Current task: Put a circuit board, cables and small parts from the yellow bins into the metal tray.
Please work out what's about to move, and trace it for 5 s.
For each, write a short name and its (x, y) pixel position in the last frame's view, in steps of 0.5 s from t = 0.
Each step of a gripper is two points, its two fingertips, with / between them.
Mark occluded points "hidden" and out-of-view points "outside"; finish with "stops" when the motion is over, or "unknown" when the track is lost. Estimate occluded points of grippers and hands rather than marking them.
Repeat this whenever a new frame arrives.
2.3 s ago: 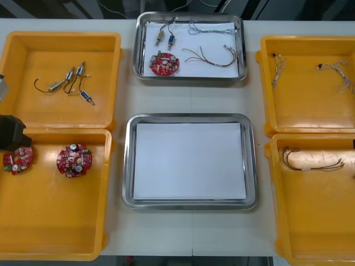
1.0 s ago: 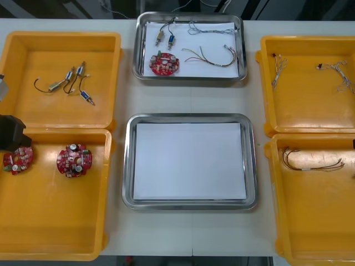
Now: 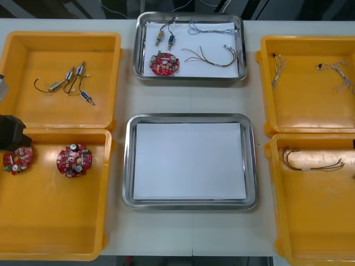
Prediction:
left gripper: (31, 140)/(29, 146) (31, 141)/(29, 147) (33, 144)/(31, 151) (30, 143)/(28, 149) (25, 139)/(23, 145) (19, 145)/(17, 151) (16, 147)/(15, 153) (18, 150)/(17, 156) (21, 155)/(20, 161) (25, 160)/(24, 166) (26, 162)/(24, 168)
right gripper: (353, 141)/(354, 148) (353, 141)/(354, 148) outside outside outside outside outside outside outside (347, 174)/(350, 178) (351, 177)/(354, 180)

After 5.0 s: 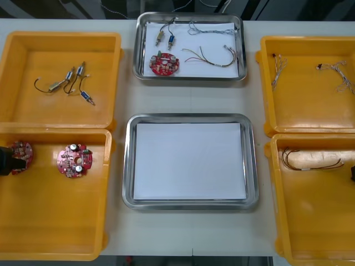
red round circuit board: (18, 157) (18, 157) (18, 157) (18, 157) (17, 157) (18, 156) (19, 157) (27, 160) (35, 166) (35, 179) (36, 188)
red, black and yellow cable: hidden hidden hidden hidden (346, 190) (336, 199) (329, 203) (325, 202) stops
left gripper: (26, 162)/(24, 168) (27, 164)/(25, 169) (27, 165)/(26, 171) (27, 167)/(26, 172) (25, 166)/(25, 171) (22, 167)/(22, 171) (22, 167)/(21, 171) (27, 170)/(27, 173) (34, 178)/(33, 182) (33, 192)/(32, 196) (35, 202)/(34, 206)
right gripper: (351, 177)/(354, 180) (353, 178)/(354, 181) (354, 179)/(354, 181) outside (333, 179)/(335, 183) (320, 186)/(322, 189) (313, 183)/(314, 187) (310, 177)/(308, 183) (321, 175)/(320, 181) (337, 170)/(338, 177) (346, 169)/(350, 176)

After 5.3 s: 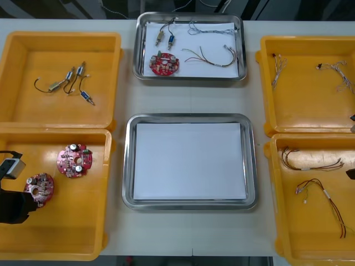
red, black and yellow cable: (325, 202) (325, 202) (325, 202) (325, 202) (325, 202) (325, 202) (325, 202) (328, 201) (330, 201) (344, 188) (352, 169)
left gripper: (37, 204)/(36, 208) (43, 203)/(41, 209) (33, 195)/(30, 202) (18, 187)/(16, 193) (5, 180)/(2, 186) outside (3, 194)/(1, 195) (9, 199)/(5, 188) (14, 204)/(9, 181) (16, 212)/(11, 187) (22, 217)/(18, 192)
right gripper: (346, 172)/(351, 178) (337, 180)/(341, 186) (328, 186)/(331, 193) (321, 190)/(326, 196) (317, 193)/(325, 198) (317, 196)/(327, 198) (317, 195)/(327, 197) (324, 193)/(330, 196) (330, 192)/(333, 195) (344, 181)/(347, 185) outside

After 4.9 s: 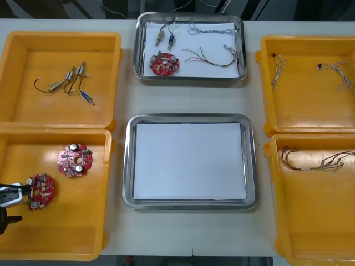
red round circuit board: (39, 191) (39, 191) (39, 191) (39, 191) (39, 191) (39, 191) (38, 191) (38, 190) (34, 184) (26, 166) (26, 161)
red, black and yellow cable: (352, 169) (354, 171) (332, 167) (316, 164) (309, 163) (303, 163) (300, 163) stops
left gripper: (22, 218)/(18, 192) (23, 213)/(19, 188) (25, 211)/(22, 187) (27, 210)/(24, 186) (29, 209)/(26, 186) (30, 208)/(28, 186) (31, 204)/(28, 190) (30, 203)/(28, 190) (25, 195)/(22, 182) (16, 177)/(11, 163) (16, 175)/(8, 161)
right gripper: outside outside outside (312, 153)/(313, 157) (304, 152)/(305, 156) (297, 151)/(297, 155) (293, 150)/(294, 155) stops

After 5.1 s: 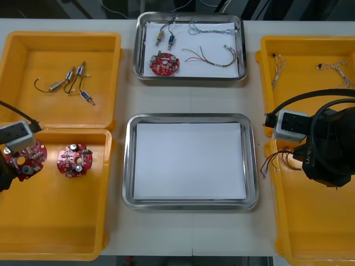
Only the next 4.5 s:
red round circuit board: (26, 160) (74, 152) (111, 153) (138, 157) (149, 166) (154, 174) stops
red, black and yellow cable: (299, 165) (298, 165) (298, 165) (298, 166) (298, 166) (298, 166) (298, 166) (288, 167) (278, 168) (267, 169)
left gripper: (16, 174)/(7, 160) (71, 168)/(59, 155) (110, 169)/(97, 157) (138, 171)/(126, 160) (149, 180)/(138, 170) (154, 187)/(142, 176) (156, 190)/(140, 174) (156, 181)/(142, 162) (157, 172)/(144, 150) (157, 163)/(146, 139)
right gripper: (293, 152)/(293, 157) (292, 153)/(293, 157) (292, 153)/(293, 158) (292, 154)/(293, 158) (292, 154)/(293, 158) (292, 154)/(293, 158) (292, 154)/(293, 158) (282, 155)/(282, 160) (271, 157)/(272, 161) (261, 158)/(261, 163)

